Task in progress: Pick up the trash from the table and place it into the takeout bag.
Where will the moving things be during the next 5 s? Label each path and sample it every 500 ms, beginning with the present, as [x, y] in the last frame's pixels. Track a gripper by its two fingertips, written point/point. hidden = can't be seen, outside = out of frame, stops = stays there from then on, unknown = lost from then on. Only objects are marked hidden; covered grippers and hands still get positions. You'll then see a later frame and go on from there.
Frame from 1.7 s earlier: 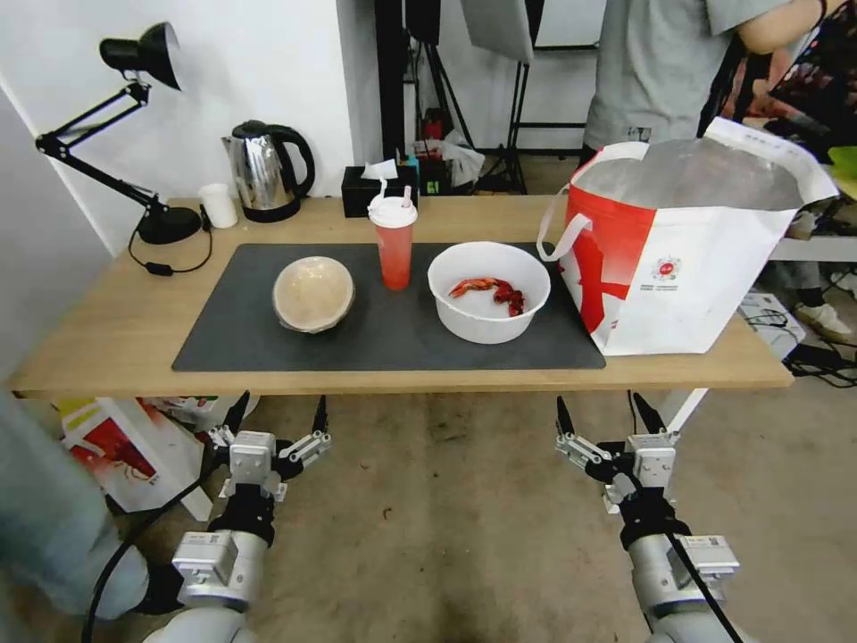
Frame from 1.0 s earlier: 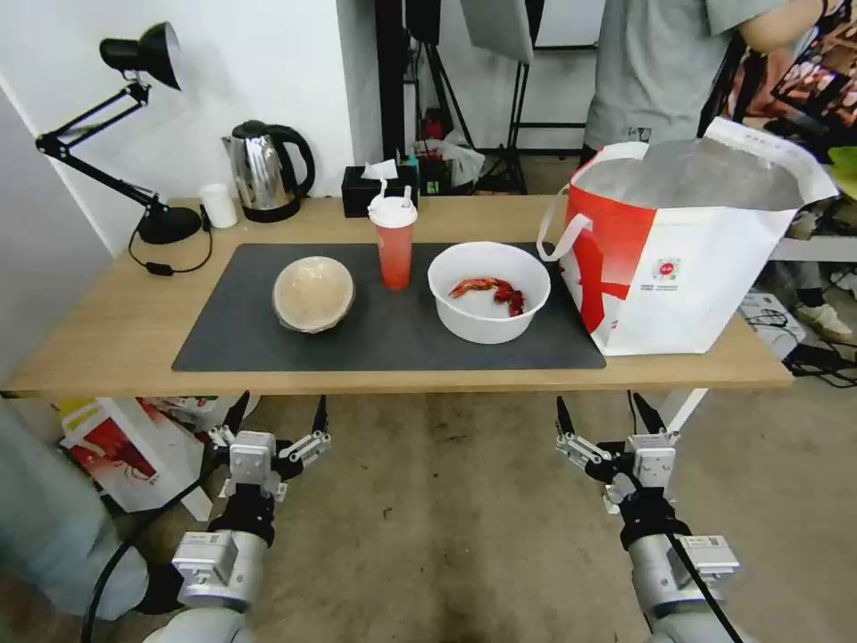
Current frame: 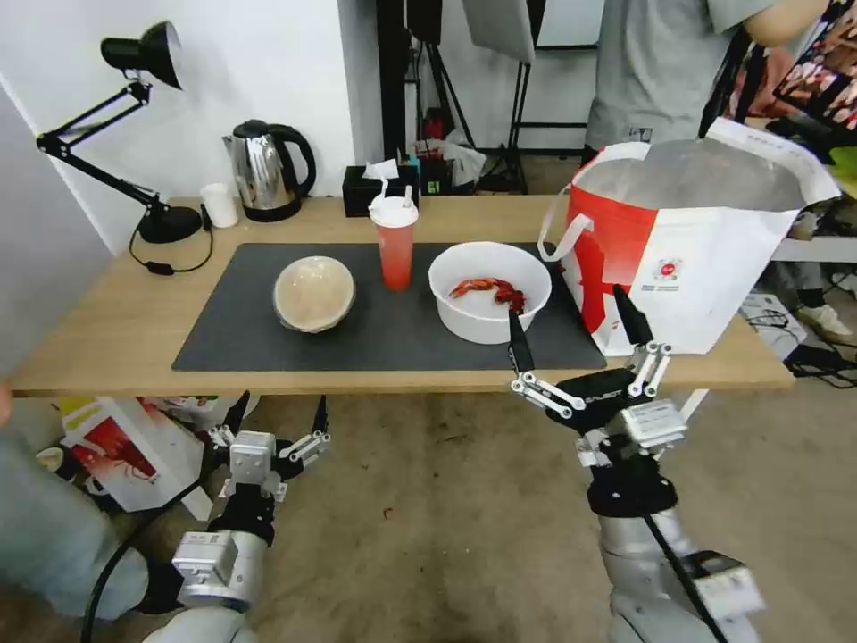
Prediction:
robot's right gripper: [613, 287]/[512, 311] [608, 285]/[510, 315] [593, 265]/[506, 304] [582, 155]/[501, 219] [541, 118]/[483, 196] [501, 162]/[468, 228] [474, 187]/[460, 252] [468, 192]/[465, 256] [471, 199]/[475, 263] [523, 189]/[525, 250] [529, 251]/[537, 307]

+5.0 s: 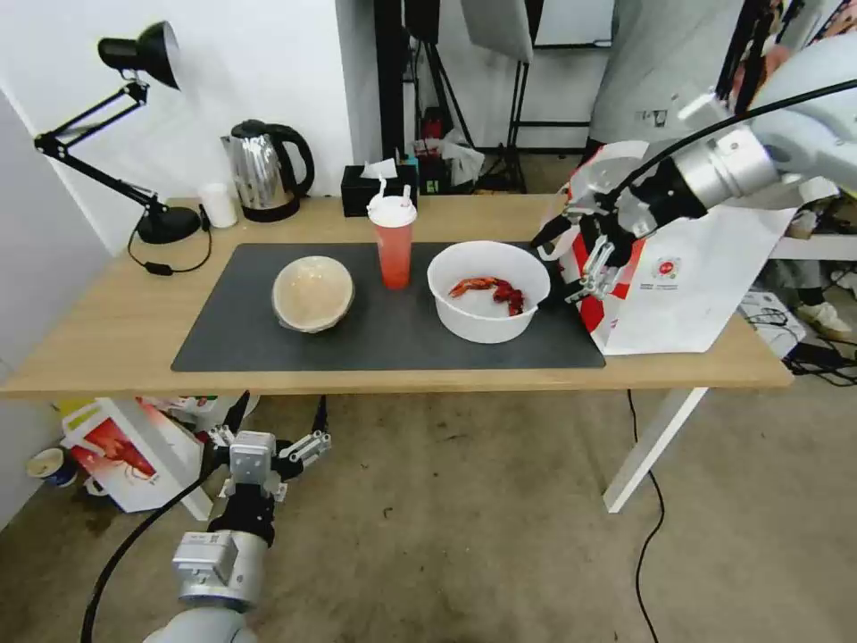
robot's right gripper: [529, 251]/[537, 307] [508, 253]/[514, 304] [519, 258]/[525, 304] [505, 268]/[511, 310] [505, 267]/[510, 306] [506, 275]/[515, 314] [499, 289]/[511, 328] [489, 300]/[499, 339] [489, 301]/[497, 337] [491, 307]/[499, 342] [492, 311]/[499, 346]

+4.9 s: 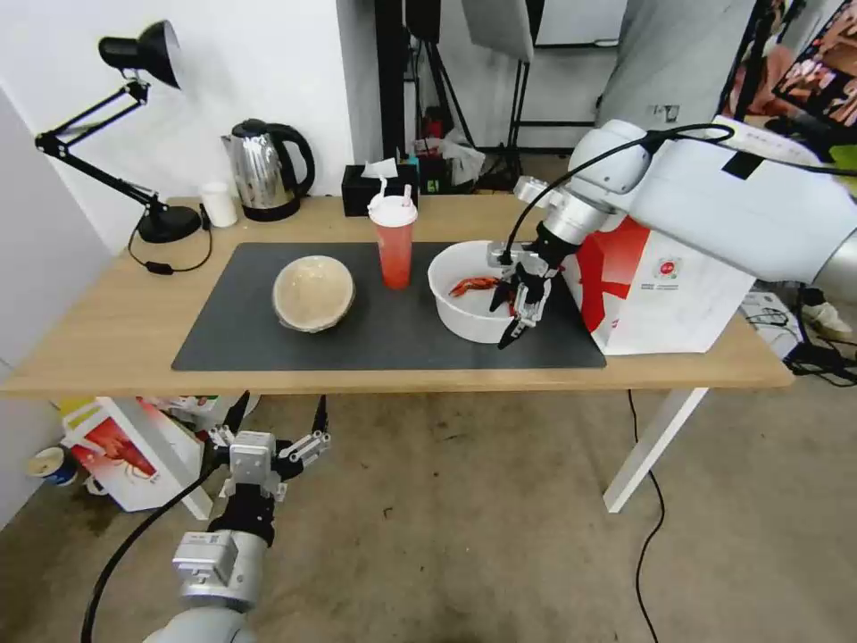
white plastic bowl with crayfish scraps: [489, 292] [488, 294] [487, 297] [487, 301] [487, 298] [489, 285] [495, 258] [491, 213] [494, 155] [516, 102] [544, 66]
robot's right gripper: [492, 311]/[499, 346] [494, 319]/[498, 343] [495, 333]/[497, 343] [495, 334]/[495, 334] [494, 327]/[494, 327] [495, 297]/[495, 297] [500, 260]/[500, 261] [495, 215]/[495, 215] [492, 150]/[492, 150] [512, 76]/[512, 76] [574, 53]/[574, 53]

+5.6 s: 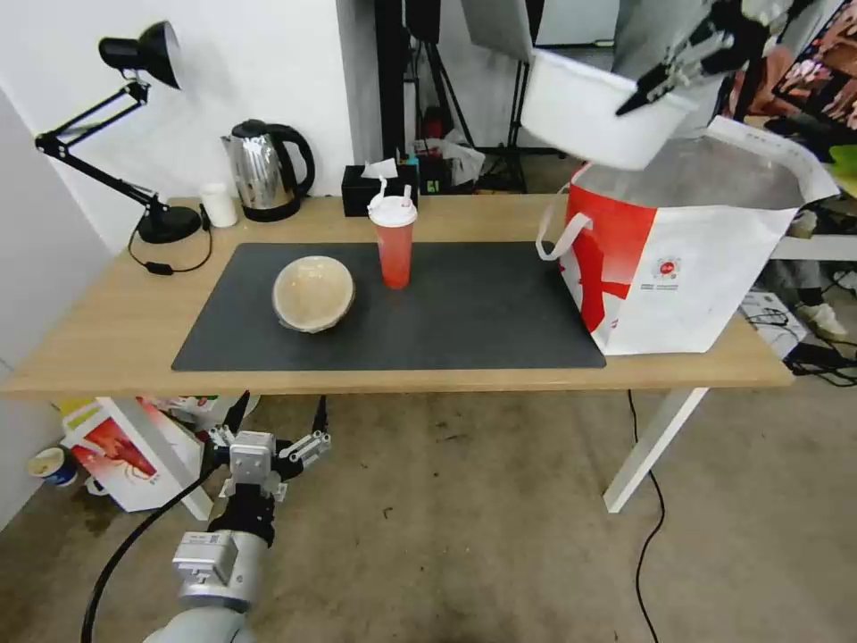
white plastic bowl with crayfish scraps: [603, 110] [629, 153] [642, 153] [655, 153] [666, 153] hidden hidden hidden hidden hidden hidden
robot's right gripper: [621, 114]/[621, 114] [646, 161]/[646, 161] [673, 160]/[673, 160] [684, 143]/[684, 143] [672, 168]/[672, 169] [677, 175]/[677, 182] [673, 153]/[674, 189] [620, 81]/[603, 132] outside/[563, 16] [633, 41]/[550, 72] [592, 162]/[518, 183]

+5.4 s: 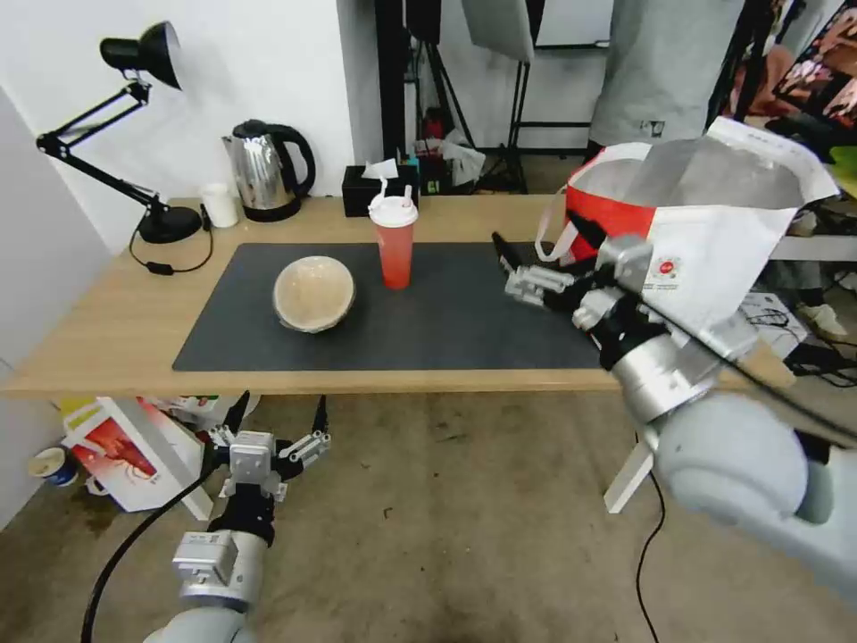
robot's right gripper: [565, 218]/[494, 240] [576, 290]/[504, 309] [610, 325]/[532, 337] [628, 362]/[543, 371] [617, 386]/[530, 394] [611, 392]/[526, 401] [604, 396]/[520, 404] [565, 366]/[487, 392] [531, 299]/[462, 337] [517, 256]/[455, 287] [490, 248]/[434, 267]

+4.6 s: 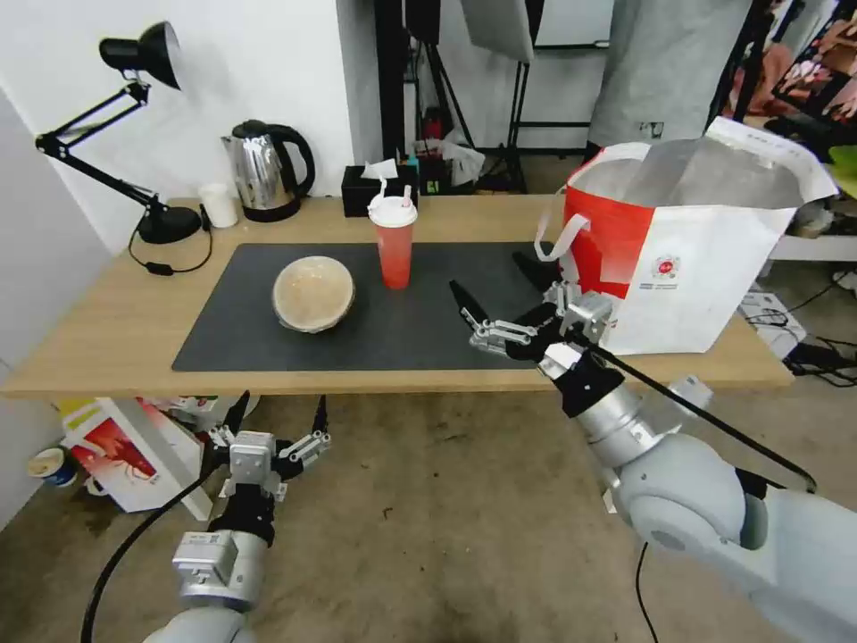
robot's right gripper: [513, 255]/[453, 283] [484, 248]/[429, 266] [459, 251]/[406, 267] [453, 255]/[402, 271] [453, 247]/[403, 261] [435, 244]/[385, 258] [427, 239]/[378, 252] [432, 238]/[382, 249] [424, 232]/[375, 243] stops

